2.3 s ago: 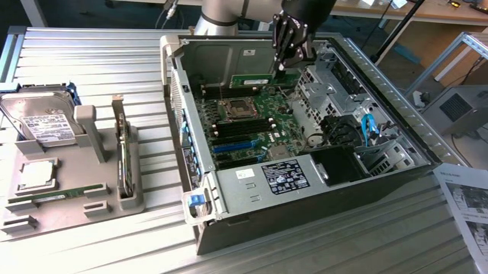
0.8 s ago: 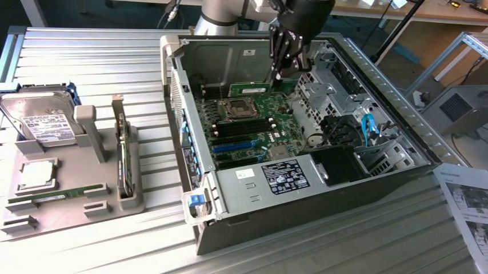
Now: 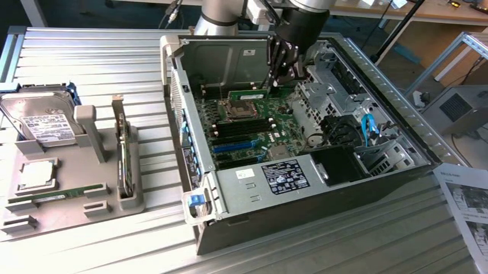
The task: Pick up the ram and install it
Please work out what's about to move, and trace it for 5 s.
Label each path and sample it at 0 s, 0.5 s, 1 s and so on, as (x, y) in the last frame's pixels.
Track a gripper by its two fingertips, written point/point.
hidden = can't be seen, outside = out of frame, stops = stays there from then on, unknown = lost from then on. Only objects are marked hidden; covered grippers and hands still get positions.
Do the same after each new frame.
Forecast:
green RAM stick: (260, 94) (259, 96) (259, 97) (258, 99) (257, 99) (257, 100) (257, 100) (256, 102) (256, 104) stops
gripper: (271, 90)/(272, 91) (270, 93)/(271, 94) (270, 94)/(270, 95) (270, 95)/(270, 95) (269, 95)/(270, 96) (269, 96)/(270, 97) (269, 97)/(269, 97) (268, 98)/(269, 99) (267, 101)/(268, 101) stops

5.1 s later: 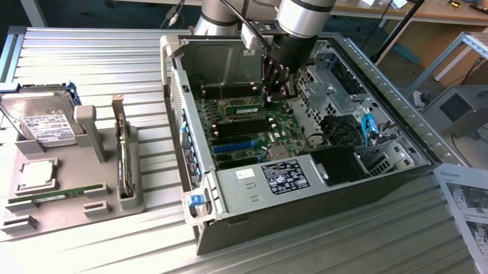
green RAM stick: (254, 108) (253, 111) (252, 113) (251, 116) (249, 119) stops
gripper: (266, 104)/(266, 105) (265, 107)/(265, 107) (264, 110)/(264, 110) (263, 112)/(263, 113) (261, 116)/(262, 117) stops

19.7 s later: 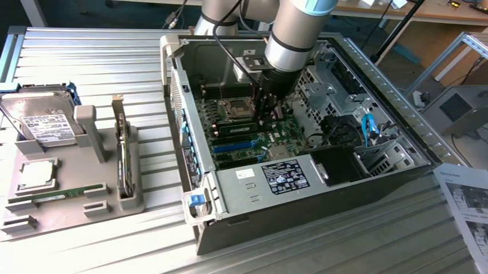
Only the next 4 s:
gripper: (258, 123)/(259, 126) (256, 119)/(260, 129) (256, 119)/(260, 128) (257, 117)/(261, 126) (258, 113)/(263, 123) (261, 105)/(266, 114) (263, 99)/(268, 109) (265, 95)/(270, 105) (266, 91)/(271, 101)

